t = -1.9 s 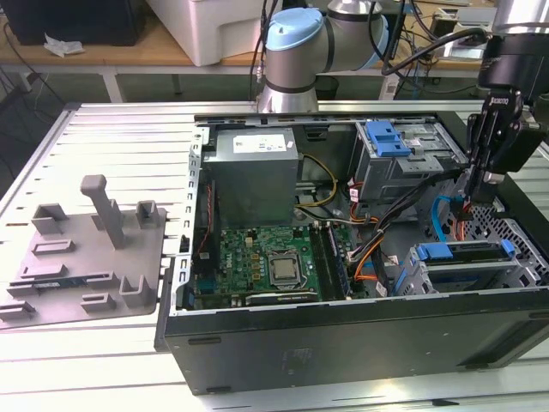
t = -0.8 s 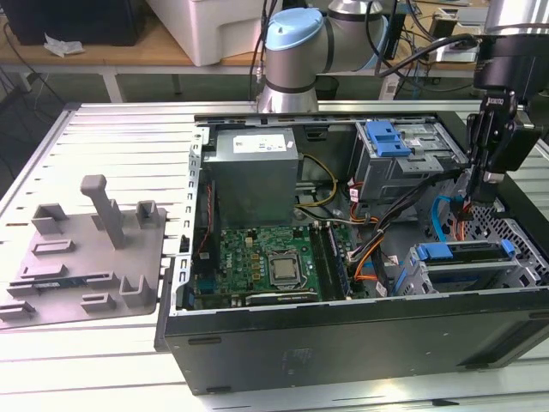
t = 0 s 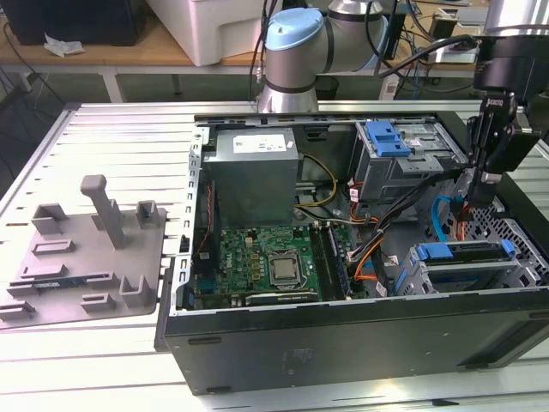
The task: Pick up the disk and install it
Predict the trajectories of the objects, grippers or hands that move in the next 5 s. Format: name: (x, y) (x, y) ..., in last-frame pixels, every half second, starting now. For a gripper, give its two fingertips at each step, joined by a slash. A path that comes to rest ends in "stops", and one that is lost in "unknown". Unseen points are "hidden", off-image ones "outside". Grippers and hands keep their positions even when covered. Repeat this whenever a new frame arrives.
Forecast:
red and orange power cable with black connector: (463, 217) (462, 219) (462, 222) (461, 224) (462, 226) (463, 227) (464, 228) (464, 229) (466, 231) stops
gripper: (480, 198)/(482, 200) (478, 200)/(480, 202) (475, 205)/(477, 207) (475, 209)/(477, 212) (477, 216)/(479, 218) (478, 217)/(480, 220) (480, 218)/(482, 220) (481, 220)/(484, 222) (484, 224)/(486, 227) (485, 228)/(488, 231) (485, 229)/(488, 232)

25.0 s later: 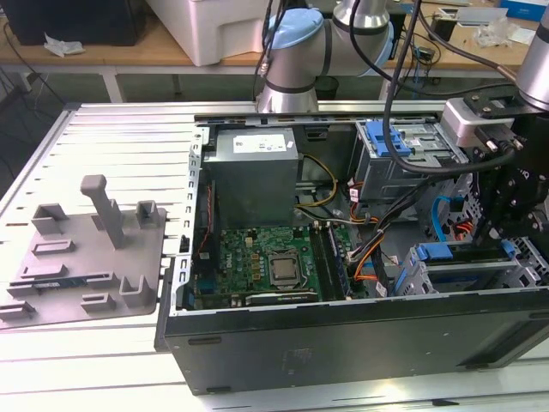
gripper: (483, 238)/(486, 243) (482, 239)/(485, 243) (482, 239)/(485, 243) (481, 233)/(489, 246) (484, 228)/(493, 241) (485, 222)/(493, 235) (483, 217)/(492, 230) (483, 216)/(491, 229) (483, 216)/(491, 229) (483, 216)/(491, 229) (478, 205)/(486, 217)

